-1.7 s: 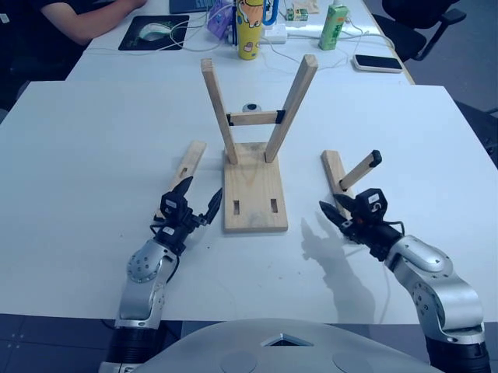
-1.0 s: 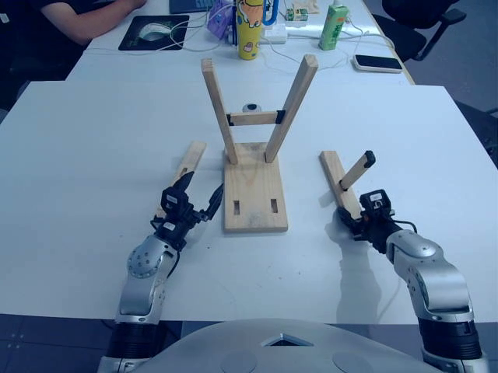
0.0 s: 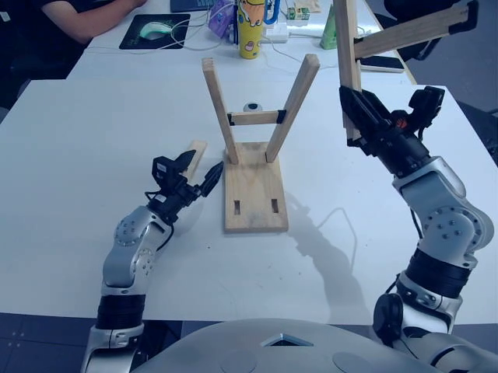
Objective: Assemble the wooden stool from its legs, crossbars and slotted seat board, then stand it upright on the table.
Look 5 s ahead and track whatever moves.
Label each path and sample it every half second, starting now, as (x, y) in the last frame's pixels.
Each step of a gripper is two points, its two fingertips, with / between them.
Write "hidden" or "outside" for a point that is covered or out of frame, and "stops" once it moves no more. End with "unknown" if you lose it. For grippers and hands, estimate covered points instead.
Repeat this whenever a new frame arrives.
wooden seat board with two legs: (256, 154) (256, 154) (256, 154) (256, 154) (256, 154) (256, 154) (256, 153) (255, 145) (254, 140) stops
wooden leg with crossbar: (375, 45) (315, 110) (277, 153) (274, 160) (274, 168) (234, 159) (205, 146) (200, 141) (210, 145) (223, 152) (222, 153)
left gripper: (196, 150)/(223, 161) (219, 144)/(234, 147) (233, 144)/(240, 142) (232, 151)/(239, 150) (232, 156)/(241, 156) (196, 149)/(205, 150) (168, 138)/(179, 140) (170, 131)/(185, 139) (185, 133)/(200, 146) (202, 138)/(216, 155) (199, 139)/(212, 157)
right gripper: (340, 86)/(361, 89) (305, 149)/(318, 144) (283, 191)/(291, 180) (282, 199)/(289, 186) (282, 206)/(287, 192) (287, 211)/(293, 190) (277, 221)/(282, 191) (272, 205)/(283, 174) (268, 189)/(280, 169) (257, 186)/(264, 182) (254, 186)/(261, 181)

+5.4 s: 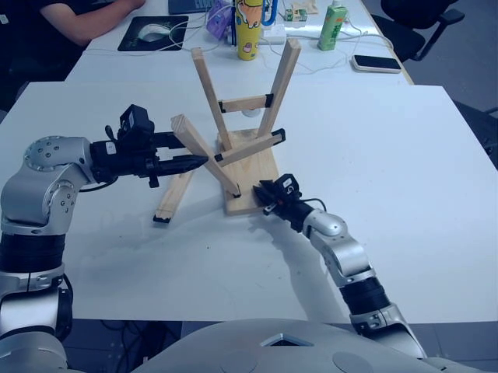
wooden leg with crossbar: (219, 154) (220, 155) (228, 148) (225, 149) (222, 150) (223, 152) (225, 154) (224, 157) (223, 159) (225, 161) (226, 162)
left gripper: (196, 140)/(209, 159) (196, 141)/(209, 162) (205, 129)/(216, 152) (202, 131)/(214, 153) (200, 133)/(211, 154) (200, 135)/(211, 156) (202, 137)/(213, 158) (202, 140)/(212, 162) (194, 141)/(206, 162) (177, 134)/(193, 158) (160, 128)/(179, 153)
right gripper: (253, 186)/(260, 180) (251, 187)/(258, 182) (248, 187)/(255, 182) (248, 187)/(255, 182) (248, 187)/(255, 182) (247, 188)/(254, 182) (247, 188)/(254, 182) (245, 188)/(252, 183) (242, 189)/(249, 182) stops

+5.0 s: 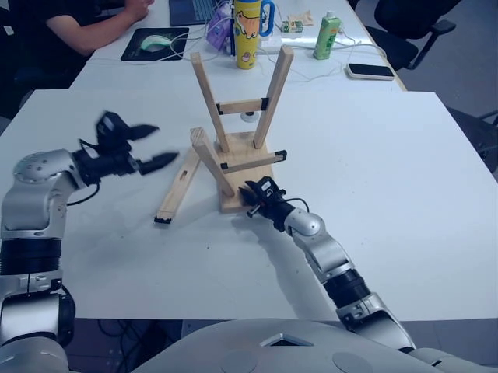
wooden seat board with two legs: (244, 139) (242, 135) (240, 133) (237, 134) (239, 133) (239, 131) (237, 132) (234, 133) stops
wooden leg with crossbar: (226, 162) (226, 156) (225, 154) (220, 157) (221, 157) (221, 157) (214, 157) (204, 157) (196, 157) stops
slotted wooden leg: (181, 180) (181, 180) (181, 180) (181, 180) (181, 180) (178, 179) (118, 81) (223, 41) (312, 103) (303, 162) (299, 179)
left gripper: (160, 128)/(179, 153) (206, 65)/(219, 79) (204, 53)/(217, 59) (131, 119)/(153, 118) (163, 186)/(186, 183) (164, 193)/(182, 192) (99, 86)/(133, 84) (191, 55)/(229, 68) (270, 126)/(295, 148) (256, 183)/(271, 202) (254, 196)/(267, 213)
right gripper: (239, 187)/(246, 181) (239, 179)/(247, 174) (238, 176)/(246, 171) (234, 180)/(242, 175) (245, 180)/(253, 176) (268, 178)/(276, 173) (273, 188)/(280, 183) (264, 199)/(270, 193) (291, 197)/(294, 189) (329, 185)/(329, 176) (327, 168)/(327, 159)

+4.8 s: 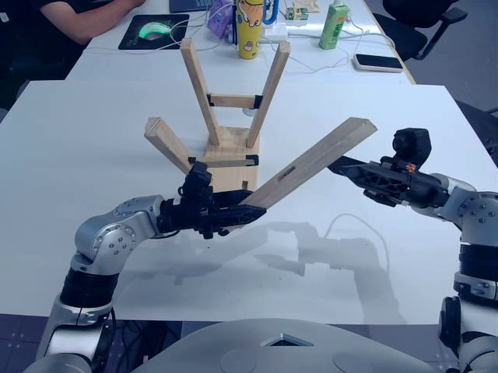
wooden seat board with two legs: (233, 135) (233, 135) (233, 135) (233, 135) (233, 135) (233, 135) (231, 135) (226, 134) (224, 134) (221, 133) (219, 132)
wooden leg with crossbar: (192, 157) (192, 157) (192, 157) (192, 157) (192, 157) (192, 157) (192, 156) (188, 157) (189, 158) (184, 155) (182, 155)
slotted wooden leg: (300, 175) (299, 186) (298, 195) (309, 191) (338, 161) (300, 156) (286, 153) (274, 150) (263, 151) (256, 149) (254, 152)
left gripper: (254, 192)/(267, 210) (255, 201)/(267, 218) (256, 205)/(266, 222) (254, 189)/(262, 209) (237, 189)/(253, 213) (233, 195)/(248, 219) (233, 195)/(248, 217) (233, 194)/(249, 217) (234, 193)/(251, 216) (233, 191)/(250, 212) (232, 190)/(249, 211)
right gripper: (328, 167)/(331, 158) (326, 169)/(320, 161) (324, 172)/(312, 165) (329, 170)/(322, 162) (353, 145)/(350, 137) (307, 146)/(309, 132) (289, 149)/(290, 131) (271, 149)/(273, 129) (255, 152)/(257, 130) (245, 149)/(247, 128) (242, 155)/(244, 133)

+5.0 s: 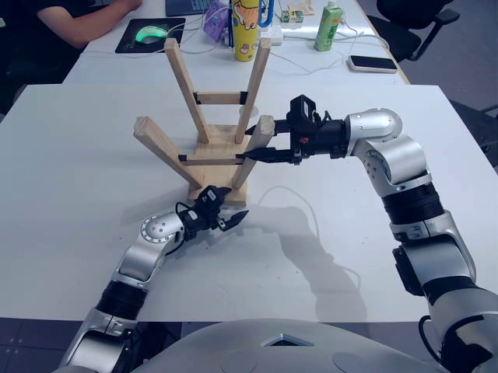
wooden seat board with two legs: (219, 132) (219, 134) (215, 127) (206, 125) (207, 125) (207, 125) (206, 124) (206, 124) (208, 124) (208, 124) (206, 135)
wooden leg with crossbar: (182, 155) (182, 155) (183, 151) (184, 146) (184, 146) (184, 147) (182, 146) (183, 146) (188, 145) (188, 145) (192, 150)
slotted wooden leg: (254, 152) (252, 152) (254, 141) (251, 131) (251, 131) (251, 132) (250, 132) (250, 132) (253, 131) (253, 131) (242, 138)
left gripper: (232, 190)/(249, 211) (219, 185)/(237, 204) (223, 181)/(234, 194) (223, 178)/(233, 188) (223, 178)/(232, 187) (223, 178)/(232, 187) (217, 158)/(230, 171) (123, 141)/(126, 141) (145, 117)/(148, 118) (177, 186)/(179, 188) (189, 202)/(190, 205)
right gripper: (242, 155)/(244, 133) (241, 152)/(244, 132) (272, 186)/(279, 166) outside (247, 72)/(251, 70) (230, 57)/(233, 54) (314, 24)/(319, 23) (322, 92)/(325, 92) (254, 135)/(256, 133) (269, 115)/(271, 112) (222, 135)/(224, 132)

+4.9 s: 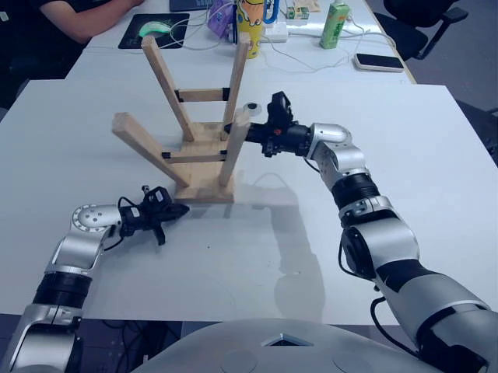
wooden seat board with two legs: (203, 130) (218, 156) (218, 156) (224, 155) (230, 154) (233, 156) (234, 151) (234, 148) (235, 155) stops
wooden leg with crossbar: (165, 151) (303, 145) (302, 145) (305, 151) (307, 157) (312, 159) (313, 133) (299, 113) (296, 115) stops
slotted wooden leg: (235, 147) (271, 102) (271, 102) (282, 106) (293, 110) (296, 111) (294, 109) (288, 112) (286, 119) stops
left gripper: (188, 207)/(189, 210) (190, 183)/(191, 185) (171, 203)/(174, 204) (183, 197)/(186, 199) (195, 192)/(198, 194) (198, 196)/(201, 198) (196, 189)/(198, 192) (185, 162)/(188, 165) (165, 158)/(173, 164) (178, 161)/(185, 176) (195, 164)/(201, 185)
right gripper: (224, 129)/(226, 126) (216, 161)/(218, 159) (334, 184)/(336, 182) (317, 188)/(319, 186) (300, 193)/(302, 190) (304, 197)/(306, 195) (310, 194)/(312, 191) (309, 172)/(311, 168) (318, 177)/(324, 170) (308, 181)/(317, 167) (295, 183)/(306, 164)

